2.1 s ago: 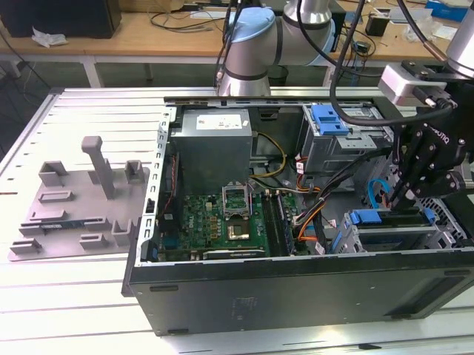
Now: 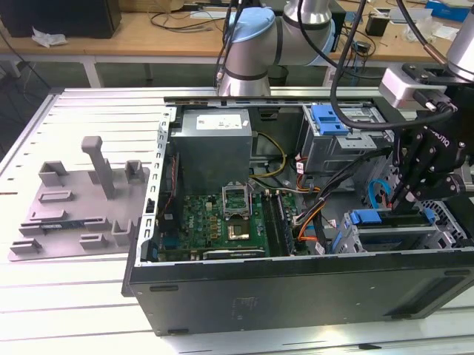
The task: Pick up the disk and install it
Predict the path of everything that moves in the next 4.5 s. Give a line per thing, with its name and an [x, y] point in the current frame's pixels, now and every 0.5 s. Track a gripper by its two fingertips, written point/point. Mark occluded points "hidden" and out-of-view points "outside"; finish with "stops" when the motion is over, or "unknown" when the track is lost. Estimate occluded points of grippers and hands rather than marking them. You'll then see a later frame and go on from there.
gripper: [399, 203]/[401, 206] [398, 204]/[400, 208] [397, 205]/[400, 208] [397, 206]/[399, 209] [397, 207]/[399, 210] [396, 207]/[398, 210] [396, 206]/[399, 210] [396, 202]/[401, 210] [400, 196]/[406, 204] [409, 185]/[414, 192]

